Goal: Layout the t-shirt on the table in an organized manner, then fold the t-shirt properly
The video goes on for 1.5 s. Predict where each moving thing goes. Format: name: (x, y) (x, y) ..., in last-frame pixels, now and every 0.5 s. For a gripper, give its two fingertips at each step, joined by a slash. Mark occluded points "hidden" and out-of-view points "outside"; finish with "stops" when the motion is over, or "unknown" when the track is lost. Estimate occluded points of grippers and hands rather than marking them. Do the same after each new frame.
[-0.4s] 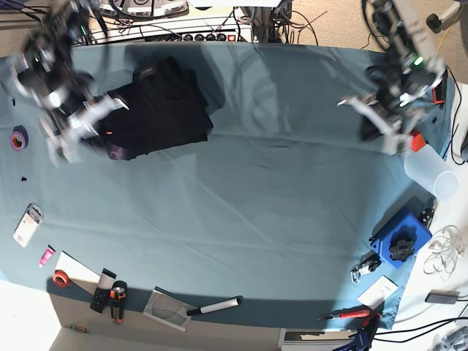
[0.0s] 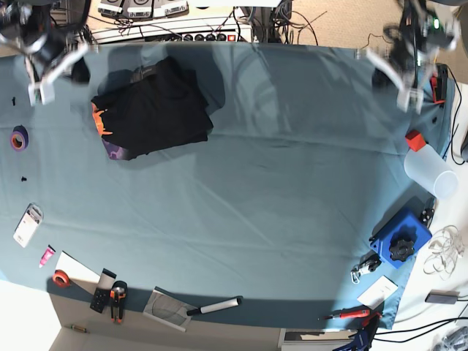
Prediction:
robot's left gripper: (378, 85)/(378, 85) (376, 14)/(375, 14) outside outside
robot's right gripper: (91, 69)/(90, 69) outside outside outside

